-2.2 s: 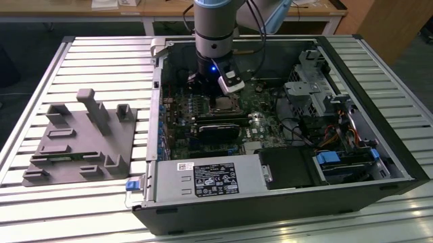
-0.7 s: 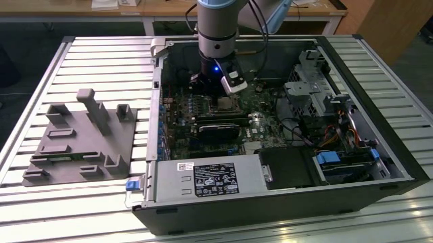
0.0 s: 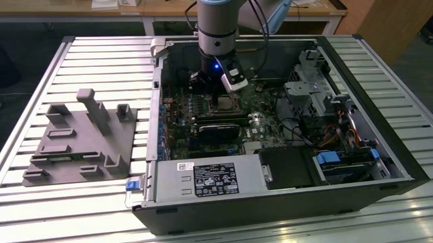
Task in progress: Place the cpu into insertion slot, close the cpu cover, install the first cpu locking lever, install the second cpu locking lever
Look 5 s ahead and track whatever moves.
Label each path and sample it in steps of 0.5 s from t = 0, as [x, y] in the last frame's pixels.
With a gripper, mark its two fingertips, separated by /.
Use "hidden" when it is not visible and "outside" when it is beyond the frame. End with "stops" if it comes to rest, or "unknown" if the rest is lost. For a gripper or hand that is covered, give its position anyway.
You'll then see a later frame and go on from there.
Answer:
gripper: [216, 105]/[216, 105] [216, 104]/[216, 104] [218, 103]/[218, 103] [223, 103]/[223, 103] [224, 103]/[224, 103] [224, 101]/[224, 101] [225, 98]/[225, 98] stops

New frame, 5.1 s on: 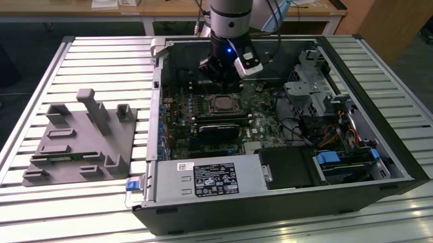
gripper: [225, 95]/[225, 95] [225, 93]/[225, 93] [225, 93]/[225, 93] [223, 93]/[223, 93] [218, 93]/[218, 93] [213, 93]/[213, 93] [208, 93]/[208, 93] [204, 93]/[203, 93] [201, 92]/[200, 92] [199, 90]/[199, 90] [198, 87]/[197, 87]

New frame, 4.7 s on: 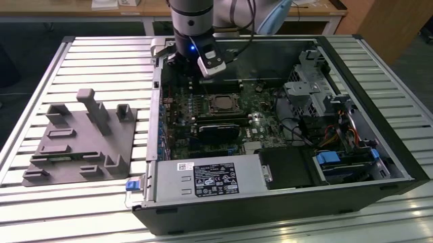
metal cpu locking lever: [204, 88] [204, 88] [204, 88] [205, 88] [206, 87] [206, 87] [210, 87] [215, 88] [219, 90] stops
gripper: [198, 89]/[198, 89] [197, 86]/[197, 86] [197, 83]/[197, 83] [197, 83]/[197, 83] [198, 83]/[197, 83] [201, 83]/[201, 83] [206, 82]/[206, 82] [212, 82]/[211, 82] [213, 82]/[212, 82] stops

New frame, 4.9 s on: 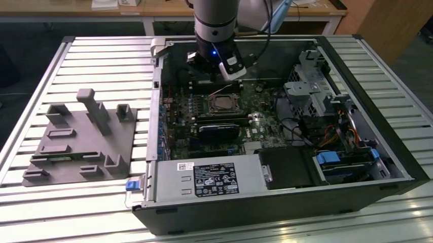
gripper: [215, 83]/[215, 83] [216, 84]/[216, 84] [217, 86]/[217, 86] [218, 88]/[218, 88] [220, 88]/[220, 88] [223, 89]/[223, 89] [224, 89]/[224, 89] stops

